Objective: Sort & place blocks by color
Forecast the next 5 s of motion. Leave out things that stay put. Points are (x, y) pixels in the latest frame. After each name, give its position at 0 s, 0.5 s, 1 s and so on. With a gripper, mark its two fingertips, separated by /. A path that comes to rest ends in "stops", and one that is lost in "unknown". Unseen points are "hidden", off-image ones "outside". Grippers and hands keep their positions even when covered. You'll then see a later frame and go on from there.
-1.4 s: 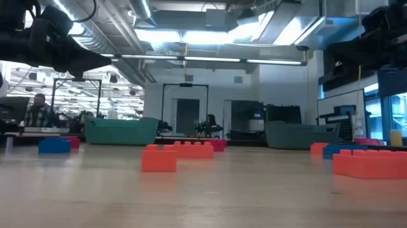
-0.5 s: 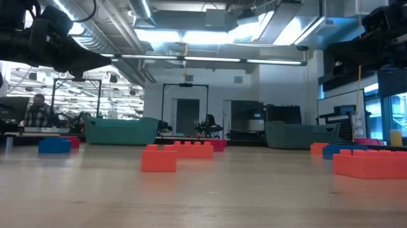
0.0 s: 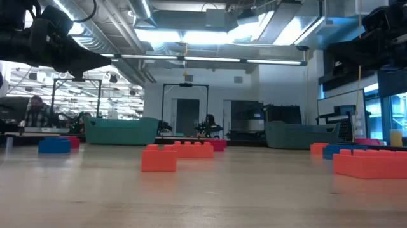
robot's left gripper: (111, 64)/(111, 64) (111, 64)/(111, 64) (111, 64)/(111, 64) (109, 29)/(109, 29) (108, 48)/(108, 48) (110, 50)/(110, 50) (110, 49)/(110, 49) (110, 49)/(110, 49) (110, 49)/(110, 49) (115, 41)/(115, 41) (117, 37)/(117, 37)
robot's right gripper: (328, 48)/(327, 49) (326, 48)/(325, 49) (318, 52)/(318, 53) (319, 51)/(319, 51) (330, 51)/(330, 52) (340, 59)/(346, 64) (340, 60)/(345, 66) (356, 71)/(364, 77) (327, 95)/(336, 100) (318, 118)/(328, 121) (318, 132)/(328, 134)

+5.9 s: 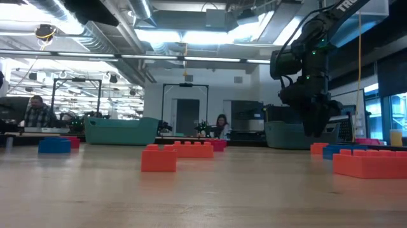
small orange block: (320, 148) (320, 148) (320, 149) (322, 150) (315, 138) (299, 113) (295, 101) (300, 120) (298, 132) hidden hidden
robot's left gripper: (120, 25)/(120, 25) (120, 25)/(120, 25) (120, 25)/(120, 25) (120, 25)/(120, 25) (121, 27)/(121, 27) (126, 39)/(126, 39) (137, 42)/(137, 42) (147, 37)/(147, 37) (150, 34)/(150, 34) stops
robot's right gripper: (308, 136)/(316, 137) (314, 145)/(322, 145) (313, 145)/(322, 146) (320, 157)/(329, 157) (309, 146)/(316, 145) (291, 113)/(296, 113) (289, 105)/(296, 106) (293, 123)/(300, 124) (292, 135)/(299, 135) (287, 136)/(300, 136) (296, 130)/(299, 131)

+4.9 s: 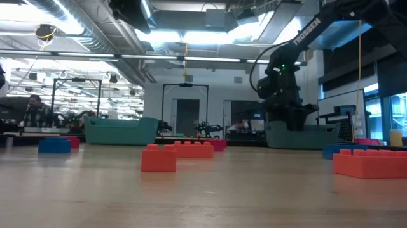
robot's left gripper: (150, 34)/(150, 34) (153, 32)/(153, 32) (151, 36)/(151, 36) (120, 60)/(123, 57) (114, 60)/(117, 57) (94, 77)/(97, 74) (87, 80)/(88, 77) (87, 79)/(89, 76) (103, 82)/(106, 80) (95, 82)/(101, 78) (91, 82)/(93, 72)
robot's right gripper: (292, 132)/(299, 133) (298, 115)/(298, 115) (296, 54)/(296, 54) (289, 11)/(289, 11) outside stops

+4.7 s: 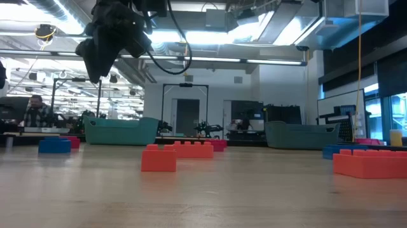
robot's left gripper: (94, 82)/(103, 76) (91, 82)/(88, 74) (84, 77)/(74, 70) (88, 82)/(76, 80) (64, 114)/(44, 115) (64, 135)/(43, 140) (67, 132)/(47, 137) (62, 139)/(43, 145) (63, 148)/(45, 153) (67, 150)/(51, 154) (66, 150)/(53, 154)

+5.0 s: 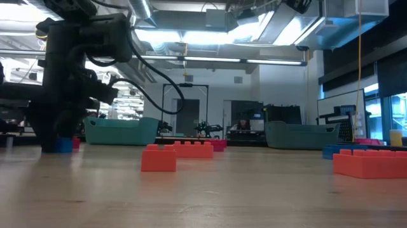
small blue block: (58, 145) (88, 124) (124, 94) (127, 89) (131, 117) hidden hidden hidden hidden hidden hidden
robot's left gripper: (66, 150)/(53, 154) (66, 148)/(60, 150) (123, 99)/(126, 98) (128, 88)/(135, 88) (133, 121)/(139, 121) (132, 139)/(138, 140) (130, 139)/(140, 140) (132, 121)/(142, 122) (148, 80)/(157, 77) (152, 67)/(162, 63) (151, 64)/(160, 59)
robot's right gripper: outside outside outside outside outside outside outside outside outside outside (274, 37)/(274, 42)

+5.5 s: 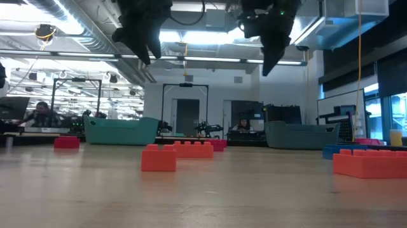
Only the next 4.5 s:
robot's left gripper: (150, 64)/(158, 59) (147, 53)/(155, 46) stops
robot's right gripper: (263, 74)/(263, 76) (244, 89)/(241, 91) (233, 113)/(232, 113) (220, 114)/(218, 114) (214, 117)/(213, 115) (212, 115)/(209, 115) (213, 116)/(211, 117) (216, 130)/(214, 130) (216, 131)/(214, 132) (215, 141)/(213, 140)

